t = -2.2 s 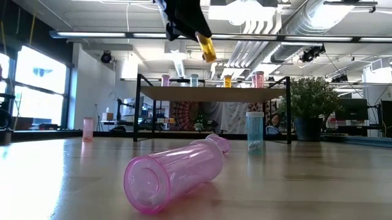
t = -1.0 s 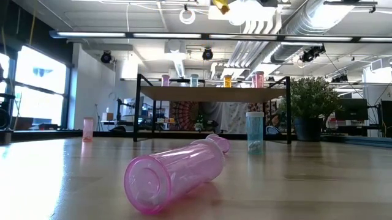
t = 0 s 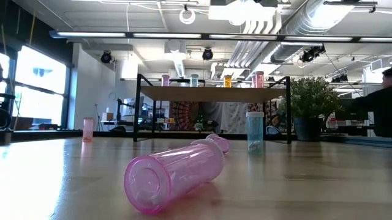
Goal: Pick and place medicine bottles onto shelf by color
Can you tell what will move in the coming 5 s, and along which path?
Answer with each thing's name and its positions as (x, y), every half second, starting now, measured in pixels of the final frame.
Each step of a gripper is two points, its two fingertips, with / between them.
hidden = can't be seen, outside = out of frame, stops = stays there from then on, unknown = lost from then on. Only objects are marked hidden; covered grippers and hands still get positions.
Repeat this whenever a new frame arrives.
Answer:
amber medicine bottle: hidden hidden hidden hidden (262, 5) (250, 21) (252, 17) (252, 20) (242, 47) (232, 74) (230, 80)
robot's left gripper: outside outside outside outside outside outside (192, 2)/outside outside (173, 6)/outside (171, 10)/(171, 1) (170, 13)/(170, 5)
robot's right gripper: outside outside outside outside (257, 8)/(259, 10) (247, 20)/(250, 24) (253, 4)/(256, 9) (246, 18)/(251, 21) (232, 56)/(237, 59) (228, 72)/(233, 74) (227, 80)/(231, 82)

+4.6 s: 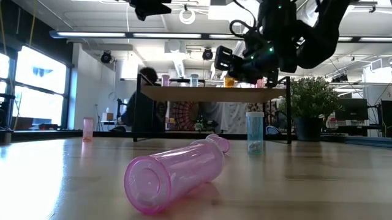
robot's left gripper: (171, 11)/(171, 3) (170, 13)/(170, 5) (170, 13)/(170, 5) (170, 13)/(170, 5) (170, 13)/(170, 5) (170, 13)/(171, 5) (170, 13)/(171, 5) (170, 13)/(171, 5) (170, 14)/(171, 5) (170, 14)/(171, 6) (162, 11)/outside
robot's right gripper: (227, 75)/(232, 77) (228, 80)/(233, 82) (226, 77)/(235, 81) (225, 75)/(235, 78) (219, 71)/(229, 76) (218, 75)/(228, 80) (218, 73)/(227, 79) (214, 74)/(224, 78) (217, 80)/(227, 83) (213, 74)/(224, 78) (231, 17)/(238, 28)

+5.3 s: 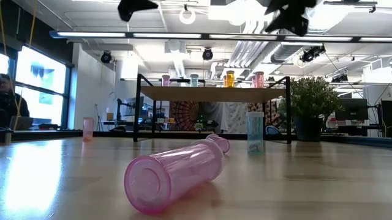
blue medicine bottle: (255, 133) (255, 133) (255, 133) (255, 133) (255, 133) (255, 132) (235, 109) (211, 78) (194, 51) (197, 61) (199, 70)
robot's left gripper: (158, 6)/outside (153, 7)/outside (151, 0)/outside (150, 1)/outside (150, 1)/outside (150, 1)/outside (150, 3)/outside (149, 12)/outside (149, 14)/(153, 2) (149, 14)/(153, 2) (146, 21)/(151, 9)
robot's right gripper: (263, 15)/(265, 30) (290, 36)/(284, 51) (272, 59)/(268, 71) (259, 85)/(255, 94) (257, 113)/(253, 119) (253, 121)/(250, 126) (240, 107)/(239, 111) (193, 59)/(195, 64) (191, 43)/(194, 46) (199, 44)/(201, 46) (196, 65)/(198, 67)

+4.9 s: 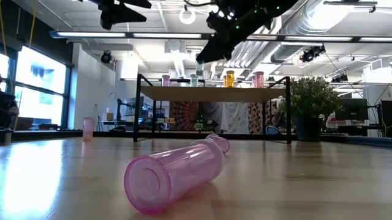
blue medicine bottle: (200, 67) (196, 79) (196, 80) (197, 80) (197, 79) (198, 79) (197, 79) (193, 79) stops
robot's left gripper: (147, 19)/(152, 7) (146, 22)/(151, 10) (146, 23)/(151, 11) (146, 23)/(150, 11) (145, 25)/(150, 13) (145, 25)/(149, 15) (143, 26)/(148, 18) (143, 27)/(148, 18) (118, 61)/(127, 55) (88, 86)/(102, 85) (79, 102)/(95, 103)
robot's right gripper: (197, 60)/(198, 62) (194, 72)/(195, 73) (193, 75)/(195, 76) (194, 75)/(196, 77) (192, 68)/(196, 71) (198, 54)/(202, 58) (206, 69)/(210, 70) (203, 74)/(207, 74) (205, 52)/(210, 55) (205, 39)/(209, 42) (206, 40)/(210, 43)

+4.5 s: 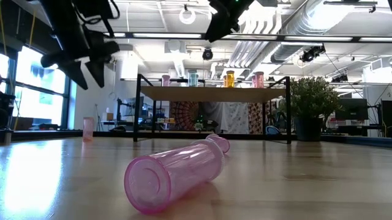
light red medicine bottle: (88, 130) (88, 130) (88, 130) (88, 130) (88, 130) (94, 110) (102, 86) (143, 37) (176, 17) (194, 10) (196, 7)
robot's left gripper: (87, 88)/(102, 86) (79, 102)/(95, 104) (80, 113)/(96, 116) (82, 121)/(96, 125) (84, 121)/(93, 124) (84, 122)/(92, 124) (94, 93)/(99, 89) (142, 38)/(143, 31) (175, 14)/(176, 7) (191, 9)/(193, 3) (193, 6)/(194, 0)
robot's right gripper: (205, 39)/(210, 42) (206, 40)/(210, 43) (206, 40)/(210, 43) (208, 42)/(212, 44) (208, 42)/(212, 45) (208, 42)/(212, 45) (205, 36)/(209, 42) (194, 4)/(196, 18) outside/(188, 9) (196, 2)/(195, 13) (197, 3)/(195, 12)

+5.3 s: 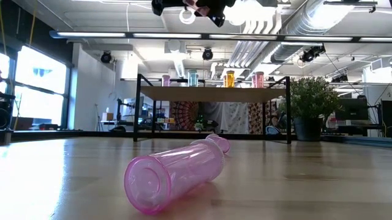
light red medicine bottle: (197, 5) (197, 5) (198, 9) (217, 2) (241, 3) (252, 14) (259, 26) (266, 39) (261, 68) (258, 77) (258, 79)
robot's left gripper: (194, 4)/outside (193, 5)/(195, 0) (192, 8)/outside (177, 2)/outside (170, 9)/(175, 2) (170, 9)/(174, 3) (171, 8)/(174, 2) (170, 8)/(173, 5) (167, 14)/(171, 11) (163, 19)/(168, 17) (161, 21)/(167, 19)
robot's right gripper: (197, 4)/(196, 13) (197, 5)/(196, 11) (198, 11)/(198, 16) (214, 7)/(215, 11) (237, 9)/(239, 11) outside/(249, 2) (258, 17)/(264, 19) (260, 41)/(266, 43) (255, 67)/(262, 68) (256, 76)/(263, 76) (257, 83)/(264, 83)

